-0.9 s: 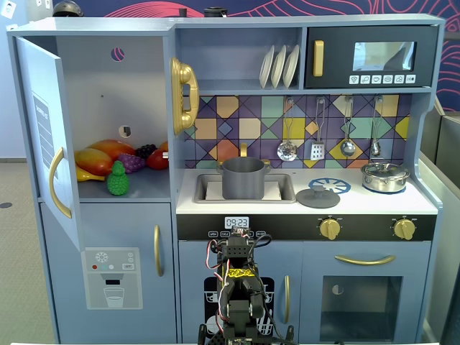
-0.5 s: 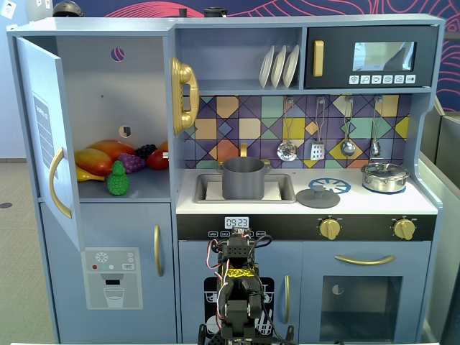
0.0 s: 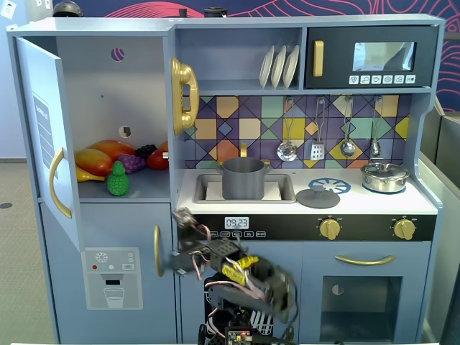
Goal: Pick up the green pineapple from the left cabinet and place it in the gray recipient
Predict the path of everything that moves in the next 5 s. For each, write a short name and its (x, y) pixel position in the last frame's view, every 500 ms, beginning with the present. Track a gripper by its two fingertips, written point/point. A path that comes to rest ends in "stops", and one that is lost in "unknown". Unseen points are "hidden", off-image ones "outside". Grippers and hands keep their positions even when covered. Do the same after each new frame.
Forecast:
green toy pineapple: (118, 180) (118, 180) (118, 180) (123, 177) (146, 166) (170, 155) hidden hidden hidden hidden (248, 174)
black robot gripper: (158, 265)/(162, 263) (127, 216)/(131, 215) (114, 188)/(122, 185) (115, 184)/(132, 176) (137, 172)/(154, 164) (159, 159)/(176, 151) (190, 152)/(207, 147) (227, 149)/(243, 149) (235, 173)/(249, 173) (236, 204)/(247, 204) (236, 230)/(243, 230)

